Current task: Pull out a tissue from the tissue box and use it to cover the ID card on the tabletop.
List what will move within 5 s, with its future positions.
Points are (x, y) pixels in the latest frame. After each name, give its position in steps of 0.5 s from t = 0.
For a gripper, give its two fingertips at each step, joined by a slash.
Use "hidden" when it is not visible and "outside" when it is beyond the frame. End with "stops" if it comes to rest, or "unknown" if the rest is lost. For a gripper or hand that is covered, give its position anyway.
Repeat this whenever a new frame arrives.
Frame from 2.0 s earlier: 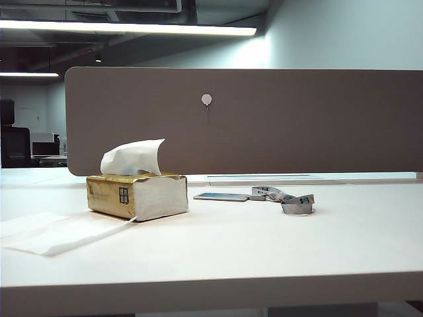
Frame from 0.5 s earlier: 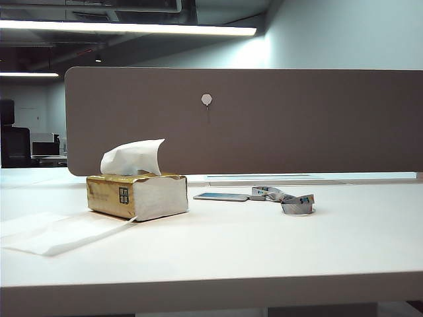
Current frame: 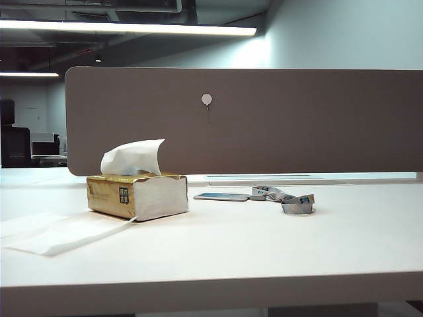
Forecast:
white tissue: (132, 160) (132, 160) (132, 160) (132, 160) (132, 160) (132, 160) (131, 160) (130, 159) (130, 159) (132, 158) (135, 149)
robot's right gripper: outside outside outside (255, 19)/(257, 20) (181, 100)/(197, 106) (160, 134)/(179, 139) (159, 154)/(179, 158) (145, 143)/(163, 152) (135, 142)/(146, 148) (142, 141)/(144, 142) (141, 118)/(143, 119)

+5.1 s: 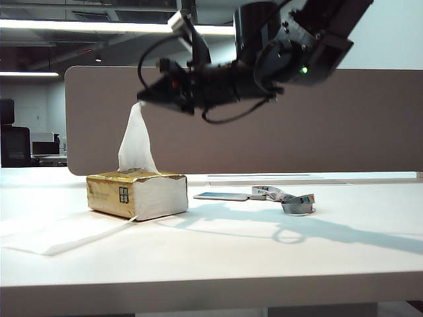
white tissue: (136, 147) (135, 147) (135, 147) (136, 146) (139, 135) (152, 121) (191, 144) (214, 177) (222, 184) (228, 188) (227, 184)
robot's right gripper: (139, 96)/(141, 97) (137, 56)/(139, 58) (127, 95)/(157, 112) (128, 129)/(157, 140) (137, 129)/(139, 130) (149, 79)/(151, 80) (202, 106)/(204, 107) (220, 148)/(222, 149) (238, 159)/(240, 159) (238, 173)/(239, 173) (227, 166)/(248, 168)

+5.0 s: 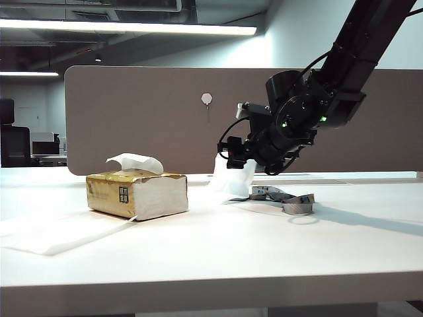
white tissue: (227, 184) (229, 190) (228, 194) stops
robot's right gripper: (227, 166)/(249, 168) (244, 146)/(272, 148) (282, 45)/(284, 45) (296, 7)/(298, 7) outside outside outside outside outside outside outside

